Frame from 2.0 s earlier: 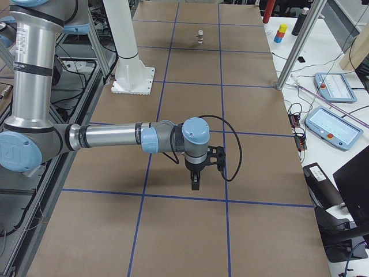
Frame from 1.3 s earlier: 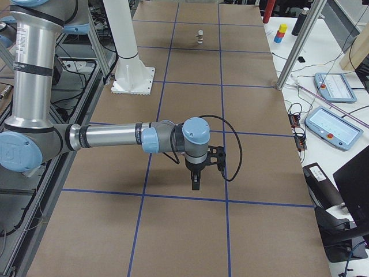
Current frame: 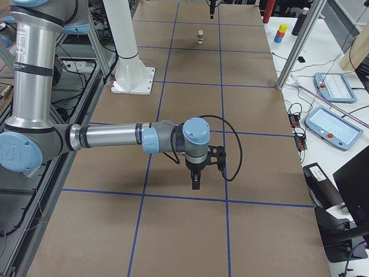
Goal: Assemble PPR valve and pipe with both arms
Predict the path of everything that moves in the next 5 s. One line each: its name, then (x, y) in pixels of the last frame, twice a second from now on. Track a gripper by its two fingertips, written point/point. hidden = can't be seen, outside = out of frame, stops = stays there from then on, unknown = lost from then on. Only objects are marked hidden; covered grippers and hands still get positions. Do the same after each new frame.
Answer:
white PPR valve: (200, 37) (200, 37) (200, 37) (200, 37) (200, 37) (200, 37) (200, 37) (200, 37) (201, 41) (202, 47) (203, 64)
robot's left gripper: (213, 14)/(211, 19) (206, 27)/(204, 32) (202, 30)/(200, 36) (202, 31)/(199, 37) (201, 32)/(199, 38) (200, 33)/(198, 39) (200, 34)/(198, 39) (199, 36)/(198, 38) (200, 37)/(199, 39) (202, 47)/(201, 50) (203, 62)/(202, 65)

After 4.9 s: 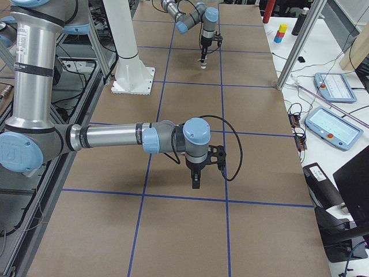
white PPR valve: (203, 62) (204, 72) (204, 76) stops
robot's left gripper: (202, 59)/(202, 63) (203, 71)/(203, 75) (202, 76)/(202, 80) (202, 76)/(202, 80) (202, 73)/(202, 80) (207, 60)/(208, 67) (206, 41)/(205, 46) (207, 24)/(203, 29) (209, 8)/(205, 14) (211, 1)/(207, 6) (209, 1)/(206, 6)
robot's right gripper: (195, 165)/(196, 185) (196, 165)/(197, 185) (197, 165)/(197, 184) (197, 165)/(197, 184) (197, 165)/(197, 184) (197, 165)/(197, 184) (199, 162)/(200, 182) (199, 160)/(201, 180) (199, 158)/(201, 177) (199, 157)/(201, 176) (199, 154)/(200, 173)

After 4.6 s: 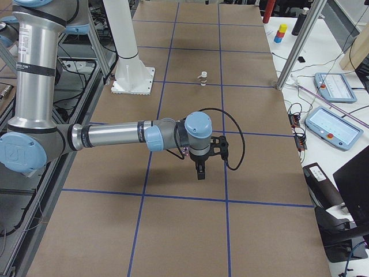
small metal pipe fitting: (184, 152) (184, 152) (184, 152) (184, 152) (184, 152) (184, 152) (184, 152) (184, 152) (184, 153) (192, 140) (199, 121)
robot's right gripper: (199, 157)/(201, 176) (200, 151)/(201, 170) (199, 143)/(198, 159) (193, 141)/(193, 155) (186, 144)/(186, 155) (184, 147)/(184, 156) (184, 147)/(184, 154) (185, 148)/(185, 154) (186, 149)/(186, 153) (189, 141)/(189, 145) (202, 117)/(202, 121)

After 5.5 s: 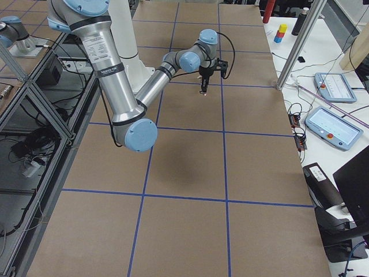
small metal pipe fitting: (204, 92) (202, 78) (202, 71) stops
robot's right gripper: (205, 89)/(205, 93) (203, 73)/(202, 76) (205, 66)/(204, 68) (205, 65)/(204, 68) (206, 65)/(204, 67) (205, 67)/(204, 69) stops

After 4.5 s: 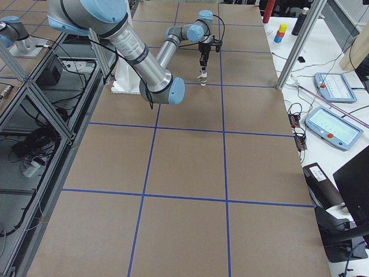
robot's right gripper: (205, 68)/(204, 70) (205, 68)/(204, 70) (205, 68)/(204, 71) (206, 66)/(203, 72) (209, 62)/(205, 70) (217, 62)/(214, 71) (224, 81)/(224, 92) (225, 112)/(229, 125) (219, 154)/(224, 170) (210, 185)/(214, 204) (211, 184)/(214, 205)

